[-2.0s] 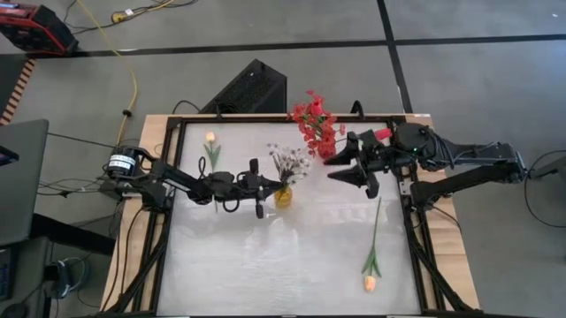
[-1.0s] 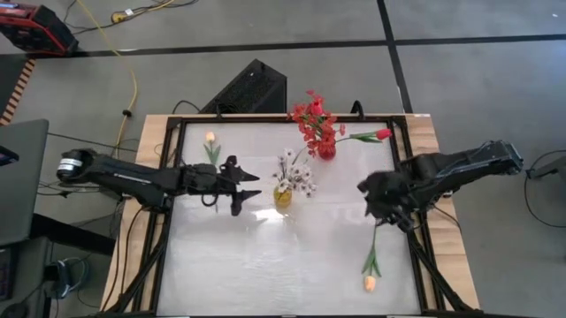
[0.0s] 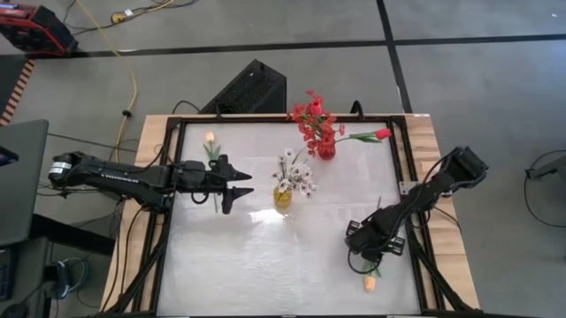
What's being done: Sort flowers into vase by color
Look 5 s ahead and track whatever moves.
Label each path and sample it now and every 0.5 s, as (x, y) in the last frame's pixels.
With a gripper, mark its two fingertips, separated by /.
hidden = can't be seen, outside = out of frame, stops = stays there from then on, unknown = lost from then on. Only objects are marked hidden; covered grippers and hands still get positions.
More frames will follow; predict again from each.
peach tulip: (372, 256) (361, 240) (340, 206) (327, 176) (318, 154) (306, 139) (296, 127) (270, 125) (240, 125) (257, 137) (266, 144)
robot's left gripper: (252, 178)/(254, 189) (254, 188)/(254, 199) (250, 194)/(245, 208) (278, 181)/(275, 198) (306, 173)/(304, 190) (306, 169)/(303, 179) (301, 166)/(301, 166) (263, 134)/(263, 134) (256, 148)/(256, 148) (271, 162)/(271, 162) (274, 163)/(274, 163)
robot's right gripper: (378, 246)/(371, 243) (373, 244)/(372, 244) (338, 209)/(338, 209) (322, 196)/(322, 196) (309, 169)/(309, 169) (304, 158)/(303, 158) (308, 159)/(305, 154) (343, 155)/(333, 140) (344, 159)/(335, 144) (329, 162)/(321, 148) (329, 163)/(321, 149)

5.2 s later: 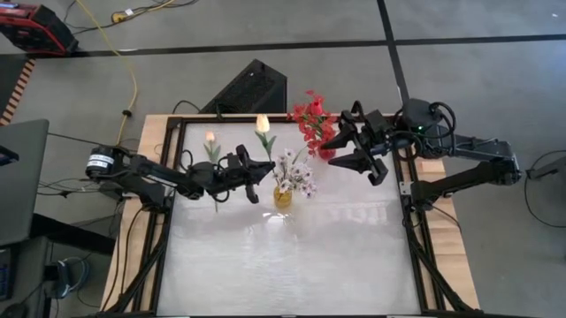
peach tulip: (267, 146) (280, 159) (282, 162) stops
peach tulip: (212, 163) (212, 163) (212, 163) (212, 163) (212, 163) (214, 162) (224, 150) (248, 132) (254, 137) (257, 147) (277, 153)
robot's left gripper: (275, 164)/(275, 164) (281, 173)/(281, 173) (281, 174)/(282, 176) (265, 172)/(268, 179) (213, 173)/(220, 173) (214, 174)/(220, 175) (218, 162)/(218, 162) (248, 147)/(248, 147) (257, 148)/(257, 148) (263, 168)/(263, 168) (279, 166)/(279, 166)
robot's right gripper: (329, 162)/(321, 148) (329, 160)/(321, 146) (330, 162)/(322, 149) (332, 166)/(323, 153) (329, 172)/(321, 159) (329, 172)/(321, 160) (328, 175)/(321, 163) (326, 178)/(319, 166) (319, 186)/(313, 174) (324, 185)/(317, 172) (332, 193)/(324, 181)

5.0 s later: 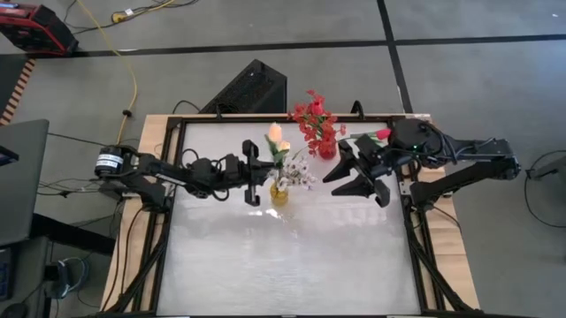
peach tulip: (281, 164) (282, 164) (280, 164) (277, 164) (275, 163) (275, 160) (267, 158) stops
peach tulip: (277, 153) (280, 154) (282, 158) (285, 161) (287, 166) (286, 173) (281, 166) stops
white flower bunch: (293, 176) (293, 176) (292, 174) (292, 172) (292, 171) (292, 173) (287, 164) stops
robot's left gripper: (279, 166)/(279, 166) (280, 164)/(280, 164) (286, 169)/(286, 169) (290, 176)/(290, 176) (281, 179)/(281, 179) (282, 179)/(282, 184) (270, 175)/(271, 182) (250, 178)/(250, 186) (238, 185)/(238, 191) (228, 179)/(228, 183) (223, 176)/(223, 176)
robot's right gripper: (332, 193)/(323, 181) (338, 195)/(329, 183) (338, 194)/(329, 183) (338, 194)/(329, 183) (338, 194)/(329, 183) (337, 192)/(328, 180) (336, 189)/(327, 178) (334, 195)/(330, 185) (330, 184)/(329, 183) (337, 178)/(337, 178) (344, 177)/(344, 177)

